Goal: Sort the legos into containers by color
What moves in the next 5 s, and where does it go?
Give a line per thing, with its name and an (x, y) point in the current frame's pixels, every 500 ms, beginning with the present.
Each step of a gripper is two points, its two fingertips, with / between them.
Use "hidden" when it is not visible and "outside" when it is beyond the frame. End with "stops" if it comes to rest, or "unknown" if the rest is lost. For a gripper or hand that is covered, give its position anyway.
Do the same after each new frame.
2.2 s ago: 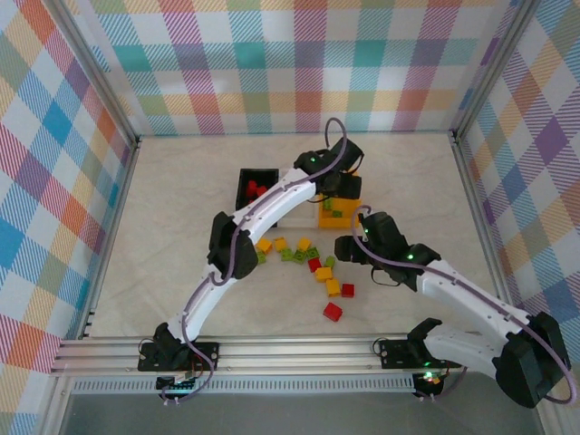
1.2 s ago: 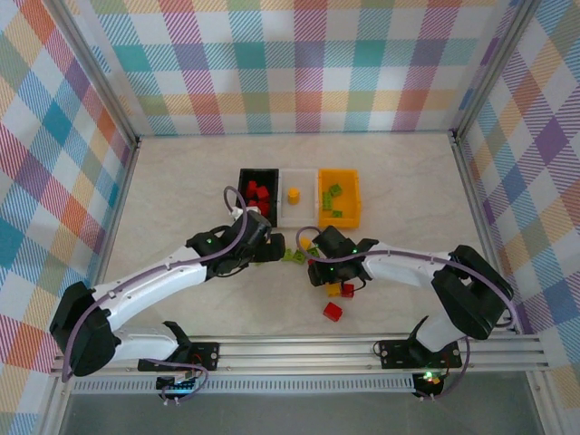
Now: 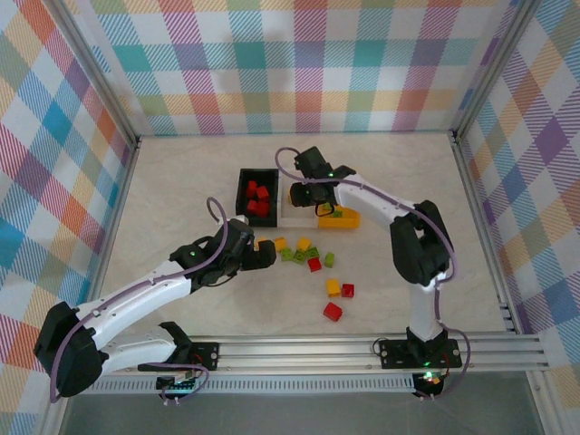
yellow lego brick: (333, 287) (333, 287) (333, 287) (333, 287) (334, 289) hidden hidden (292, 211) stops
robot's right gripper: (296, 198)/(308, 196) (295, 197)/(317, 193) (319, 263)/(342, 257) (319, 284)/(339, 278) (325, 284)/(335, 281) (299, 223)/(308, 220) (288, 201)/(302, 198) (290, 202)/(311, 197) (318, 268)/(339, 261) (322, 312)/(341, 301) (324, 312)/(334, 306)

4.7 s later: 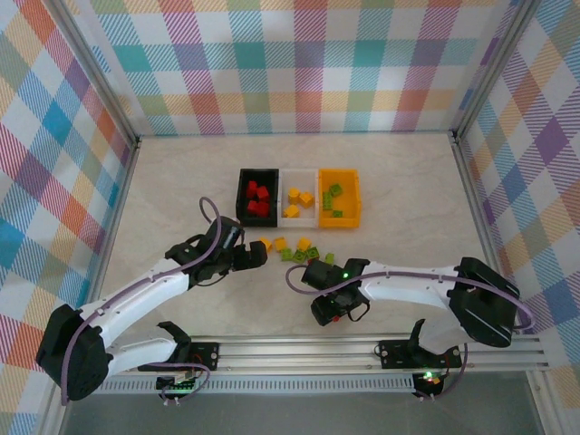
red lego brick: (333, 312) hidden hidden (252, 194) stops
robot's left gripper: (229, 257)/(259, 252) (225, 258)/(256, 252) (217, 259)/(248, 253) (217, 261)/(248, 254) (221, 261)/(251, 255) (246, 255)/(270, 253) (244, 258)/(263, 259) (248, 256)/(259, 257) (258, 242)/(267, 242) (322, 197)/(332, 197) (326, 196)/(345, 198)
robot's right gripper: (323, 315)/(341, 304) (319, 302)/(328, 297) (266, 216)/(275, 212) (252, 195)/(267, 190) (270, 209)/(288, 203) (299, 236)/(319, 231) (300, 231)/(320, 227) (301, 231)/(321, 226) (316, 231)/(337, 228) (334, 242)/(355, 241) (335, 241)/(358, 241)

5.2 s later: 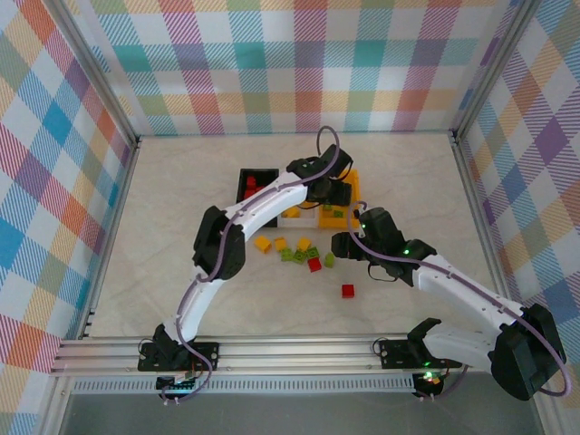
green lego brick: (329, 260) (329, 260) (329, 260) hidden hidden hidden (339, 204) stops
robot's left gripper: (322, 196)/(344, 198) (274, 221)/(301, 222) (225, 258)/(256, 252) (222, 260)/(253, 253) (223, 263)/(254, 256) (222, 263)/(253, 255) (237, 261)/(265, 256) (316, 269)/(341, 279) (336, 286)/(355, 302) (342, 286)/(351, 295) (294, 240)/(306, 243)
robot's right gripper: (336, 241)/(358, 241) (326, 255)/(345, 254) (323, 256)/(335, 256) (329, 241)/(337, 240) (334, 193)/(343, 193) (327, 194)/(348, 194) (341, 245)/(364, 245) (362, 240)/(386, 244) (372, 233)/(395, 240) (372, 231)/(395, 238) (352, 236)/(374, 239)

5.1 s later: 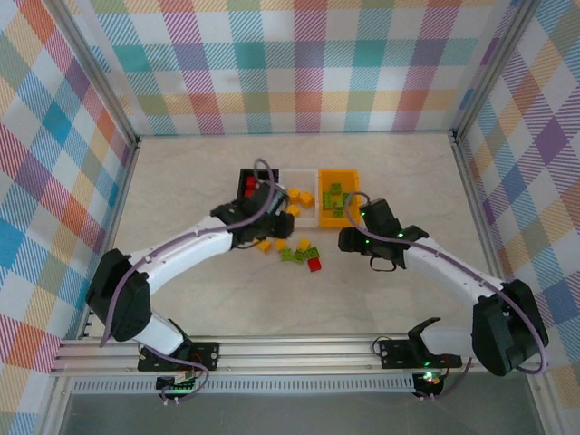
red lego brick: (314, 265) (314, 265) hidden hidden hidden hidden hidden (264, 203) stops
robot's left gripper: (275, 222)/(288, 224) (255, 186)/(267, 184) (256, 181)/(279, 175) (245, 202)/(274, 193) (222, 242)/(251, 232) (219, 247)/(247, 235) (216, 250)/(244, 238) (221, 255)/(248, 244) (248, 247)/(270, 244) (249, 244)/(273, 241) (252, 243)/(269, 241)
robot's right gripper: (345, 240)/(366, 242) (338, 244)/(360, 245) (331, 247)/(353, 247) (311, 270)/(331, 264) (311, 268)/(324, 263) (296, 243)/(305, 240) (260, 201)/(270, 197) (257, 198)/(275, 191) (289, 222)/(309, 216) (296, 227)/(316, 221) (298, 229)/(318, 223)

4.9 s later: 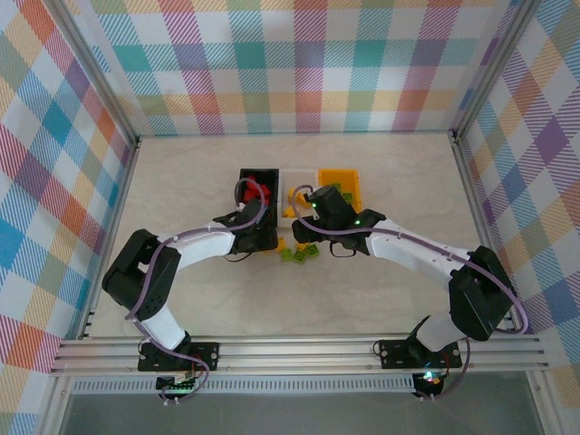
yellow lego brick: (263, 244) hidden hidden hidden (298, 200) stops
robot's left gripper: (252, 242)/(271, 240) (249, 248)/(264, 246) (249, 247)/(262, 245) (283, 196)/(295, 194) (301, 179)/(313, 178) (280, 186)/(311, 183) (246, 232)/(277, 227) (240, 240)/(271, 234) (239, 244)/(270, 239) (239, 252)/(269, 246) (240, 255)/(270, 250)
robot's right gripper: (298, 228)/(318, 223) (298, 229)/(318, 223) (303, 226)/(323, 221) (324, 229)/(345, 226) (327, 231)/(348, 229) (317, 243)/(338, 239) (313, 262)/(330, 256) (309, 254)/(322, 249) (318, 255)/(327, 251) (336, 206)/(346, 205) (329, 201)/(348, 200)

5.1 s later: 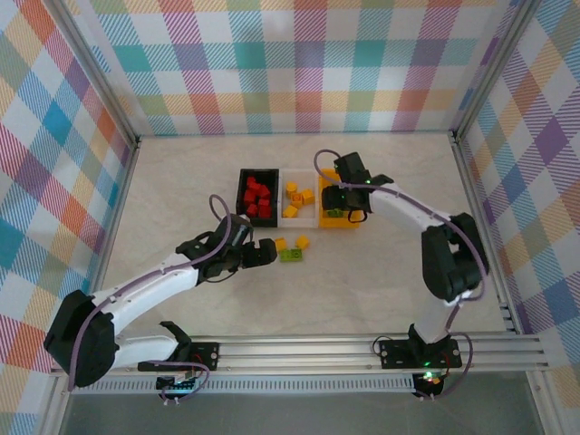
green lego brick: (285, 256) hidden hidden hidden hidden hidden hidden hidden hidden (348, 207) (348, 207)
robot's left gripper: (241, 256)/(271, 251) (271, 261)/(295, 265) (265, 259)/(285, 262) (264, 247)/(286, 247) (267, 242)/(287, 240) (261, 249)/(271, 248) (292, 217)/(301, 216) (328, 191)/(339, 191) (310, 195)/(335, 194) (242, 225)/(272, 219) (222, 251)/(252, 244)
robot's right gripper: (328, 201)/(349, 200) (328, 230)/(349, 228) (328, 225)/(349, 224) (328, 225)/(349, 223) (329, 225)/(349, 224) (329, 224)/(350, 223) (336, 231)/(358, 231) (338, 232)/(359, 232) (335, 235)/(356, 234) (305, 246)/(325, 246) (295, 235)/(315, 237)

